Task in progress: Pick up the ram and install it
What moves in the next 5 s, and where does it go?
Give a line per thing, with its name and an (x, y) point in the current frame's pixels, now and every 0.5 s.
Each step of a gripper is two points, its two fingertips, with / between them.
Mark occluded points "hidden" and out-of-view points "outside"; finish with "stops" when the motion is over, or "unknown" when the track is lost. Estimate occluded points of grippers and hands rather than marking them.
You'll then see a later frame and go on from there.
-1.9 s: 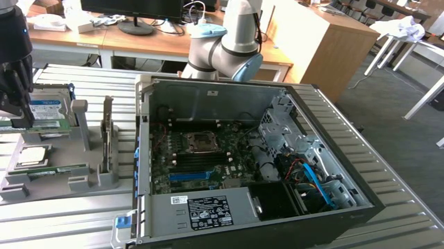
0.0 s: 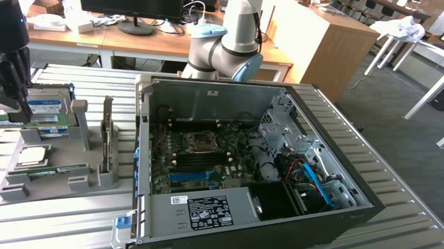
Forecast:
green RAM stick: (17, 120) (17, 119) (16, 117) (15, 116) (14, 114) (14, 113) (13, 111) (15, 111) (18, 111) (21, 111) (25, 111)
gripper: (24, 119)/(24, 120) (23, 117)/(23, 118) (23, 115)/(22, 117) (22, 113)/(21, 114) (21, 111)/(20, 112) (20, 109)/(19, 110) (20, 109)/(19, 110) (21, 109)/(20, 110) (25, 109)/(24, 110) (28, 109)/(28, 110) (32, 109)/(32, 110)

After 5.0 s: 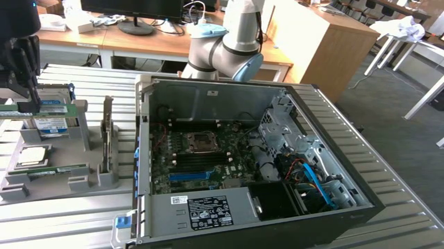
green RAM stick: (25, 111) (29, 112) (32, 112) (35, 112) (37, 112) (39, 112) (41, 112) (43, 112) (44, 112) stops
gripper: (32, 109)/(32, 110) (37, 109)/(36, 111) (41, 110)/(41, 111) (44, 110)/(43, 111) (46, 110)/(45, 111) (48, 110)/(47, 111) (50, 110)/(49, 111) (52, 110)/(51, 111) (53, 110)/(53, 111) stops

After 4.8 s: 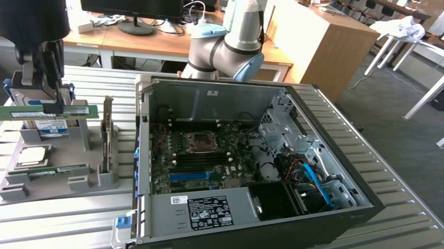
green RAM stick: (46, 113) (48, 113) (50, 113) (52, 113) (53, 113) (55, 113) (56, 113) (58, 113) (59, 113) stops
gripper: (56, 110)/(56, 111) (58, 110)/(58, 111) (60, 111)/(60, 112) (62, 111)/(61, 112) (63, 111)/(63, 112) (65, 111)/(65, 112) (67, 111)/(66, 112) (68, 111)/(68, 112) (69, 111)/(69, 112) stops

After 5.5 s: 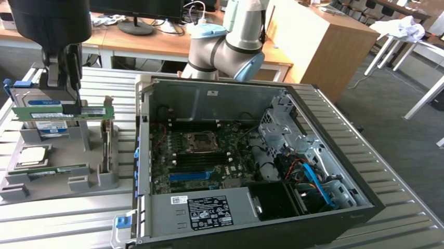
green RAM stick: (65, 113) (66, 113) (67, 113) (69, 113) (70, 113) (72, 114) (73, 114) (74, 114) (75, 114) stops
gripper: (74, 111)/(74, 112) (76, 111)/(75, 112) (77, 111)/(77, 112) (79, 112)/(79, 113) (80, 112)/(80, 113) (81, 112)/(81, 113) (83, 112)/(82, 113) (84, 112)/(84, 113) (85, 112)/(85, 113) stops

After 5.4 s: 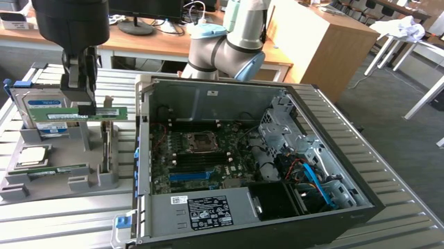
green RAM stick: (79, 114) (81, 114) (83, 114) (85, 114) (86, 114) (87, 115) (89, 115) (90, 115) (92, 115) (94, 115) (95, 115)
gripper: (89, 112)/(88, 113) (90, 112)/(90, 113) (91, 112)/(91, 113) (93, 112)/(93, 113) (94, 112)/(94, 114) (96, 113)/(96, 114) (98, 113)/(97, 114) (99, 113)/(99, 114) (101, 113)/(100, 114) stops

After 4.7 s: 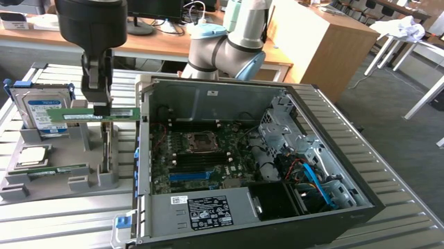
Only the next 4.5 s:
green RAM stick: (94, 115) (96, 115) (97, 115) (99, 115) (101, 115) (102, 115) (104, 115) (105, 115) stops
gripper: (103, 113)/(103, 114) (104, 113)/(104, 114) (106, 113)/(105, 114) (107, 113)/(107, 114) (108, 113)/(108, 114) (110, 113)/(110, 114) (112, 113)/(111, 114) (113, 113)/(113, 114) stops

